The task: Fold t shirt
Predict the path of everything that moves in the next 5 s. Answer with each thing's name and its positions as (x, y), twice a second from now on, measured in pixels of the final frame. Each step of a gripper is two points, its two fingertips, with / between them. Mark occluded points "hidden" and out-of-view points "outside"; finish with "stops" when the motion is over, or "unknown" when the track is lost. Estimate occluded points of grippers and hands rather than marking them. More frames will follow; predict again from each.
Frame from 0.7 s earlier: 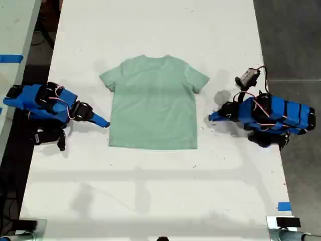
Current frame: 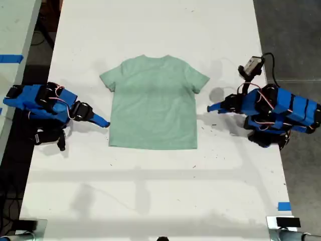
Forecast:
robot's right gripper: (217, 112)/(224, 115) (217, 77)/(223, 79) (208, 72)/(212, 73) (171, 76)/(172, 76) (175, 80)/(179, 79) (208, 122)/(209, 122) (213, 128)/(215, 128) stops

